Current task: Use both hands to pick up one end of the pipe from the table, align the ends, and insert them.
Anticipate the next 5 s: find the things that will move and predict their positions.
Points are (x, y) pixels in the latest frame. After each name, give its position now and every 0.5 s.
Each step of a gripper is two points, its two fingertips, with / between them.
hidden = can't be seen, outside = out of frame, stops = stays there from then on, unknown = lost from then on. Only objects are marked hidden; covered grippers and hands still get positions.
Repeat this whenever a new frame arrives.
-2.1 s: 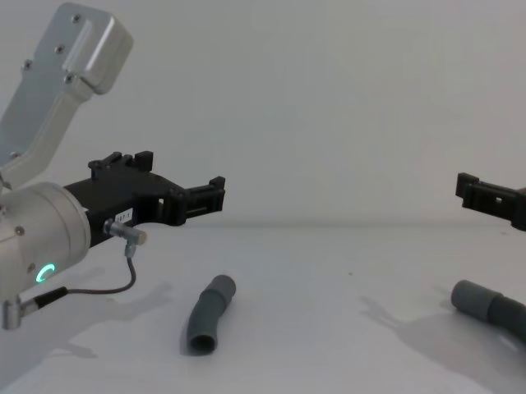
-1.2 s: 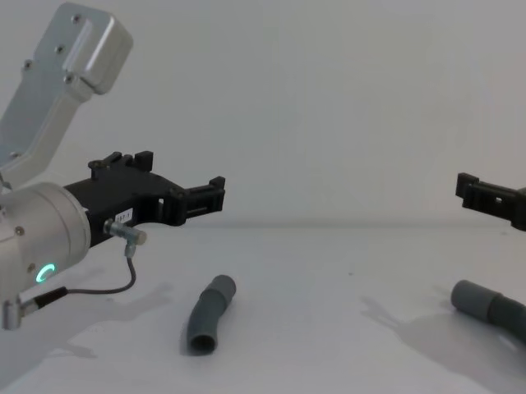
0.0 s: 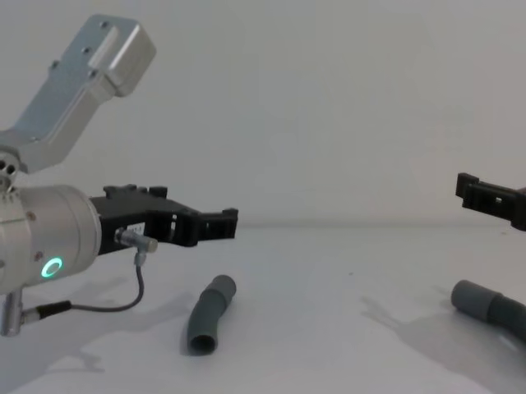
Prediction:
left gripper: (233, 222)/(162, 198) (234, 262)/(164, 244) (234, 281)/(166, 265) (240, 291)/(173, 275) (250, 298)/(184, 283) (260, 302)/(193, 285) (267, 301)/(201, 284) (265, 300)/(207, 285) (264, 300)/(211, 286) (262, 300)/(215, 287) (258, 300)/(219, 289)
right gripper: (461, 187)/(524, 168) (461, 187)/(524, 168) (461, 187)/(524, 168) (461, 187)/(524, 168) (461, 187)/(524, 168) (461, 187)/(524, 168) (461, 187)/(524, 168) (461, 187)/(524, 168) (461, 187)/(524, 168) (463, 190)/(524, 171) (468, 196)/(524, 178)

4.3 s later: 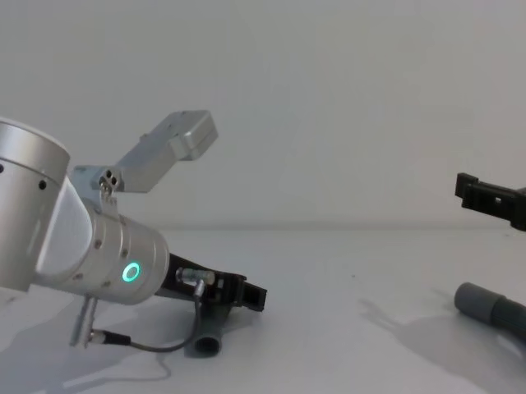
left gripper: (263, 300)/(213, 286) (260, 300)/(217, 288) (256, 300)/(221, 290) (253, 300)/(225, 291) stops
right gripper: (461, 187)/(524, 168) (466, 194)/(524, 175) (471, 200)/(524, 182) (485, 214)/(524, 195) (495, 242)/(524, 221) (493, 266)/(524, 243) (491, 290)/(524, 264) (489, 316)/(524, 286) (487, 332)/(524, 300) (485, 338)/(524, 305) (485, 338)/(524, 305)

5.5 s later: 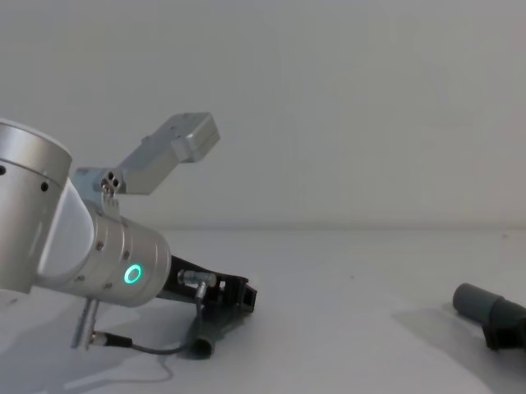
grey hose with white connector: (220, 312) (220, 312) (220, 312) (220, 312) (220, 312) (220, 309) (219, 293) (220, 257) (223, 231) (232, 221) (246, 215)
grey hose with smooth cuff: (498, 310) (498, 310) (498, 310) (498, 311) (497, 312) (497, 304) (495, 272) (490, 228) (484, 200) (477, 199) (473, 206)
left gripper: (252, 301)/(228, 292) (253, 301)/(228, 292) (253, 301)/(228, 292) (253, 301)/(228, 292) (253, 301)/(228, 292) (252, 299)/(228, 290) (253, 282)/(228, 273) (257, 250)/(232, 241) (263, 228)/(238, 216) (275, 222)/(252, 206) (292, 218)/(270, 198)
right gripper: (487, 337)/(524, 308) (491, 337)/(524, 310) (495, 337)/(524, 313) (499, 337)/(524, 316) (503, 336)/(524, 318) (503, 330)/(524, 312) (499, 297)/(524, 281) (494, 253)/(519, 239) (489, 224)/(514, 210) (485, 224)/(511, 206) (487, 234)/(510, 211)

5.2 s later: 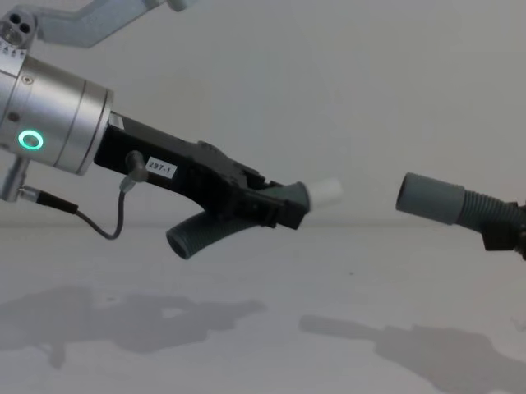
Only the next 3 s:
grey hose with white connector: (251, 212) (277, 216) (288, 214) (301, 217) (316, 223) (329, 231) (335, 236)
grey hose with smooth cuff: (472, 209) (473, 213) (474, 218) (476, 218) (478, 209) (485, 204) (493, 205)
left gripper: (299, 217)/(278, 195) (325, 222)/(302, 198) (338, 220)/(315, 196) (350, 222)/(327, 197) (367, 228)/(343, 204) (379, 236)/(352, 211) (384, 244)/(358, 217)
right gripper: (487, 237)/(510, 213) (490, 241)/(512, 217) (491, 247)/(514, 222) (492, 246)/(515, 221) (493, 236)/(516, 211) (503, 230)/(524, 205) (513, 231)/(524, 207)

